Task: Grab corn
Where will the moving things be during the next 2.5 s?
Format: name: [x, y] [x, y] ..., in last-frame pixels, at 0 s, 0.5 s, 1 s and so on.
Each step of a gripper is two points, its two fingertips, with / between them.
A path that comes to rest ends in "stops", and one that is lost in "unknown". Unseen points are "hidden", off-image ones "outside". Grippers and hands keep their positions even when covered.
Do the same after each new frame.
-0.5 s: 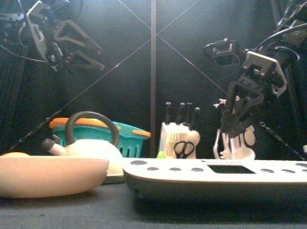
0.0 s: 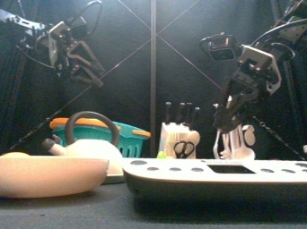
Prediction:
left gripper: [104, 73]/[102, 86] [94, 102]/[88, 109] [86, 126]/[77, 130] [81, 140]/[71, 142] stops
right gripper: [217, 127]/[224, 132] [220, 135]/[226, 139] [222, 142]/[228, 145] [222, 147]/[228, 150] [223, 153]/[229, 156] [223, 158]/[229, 161]

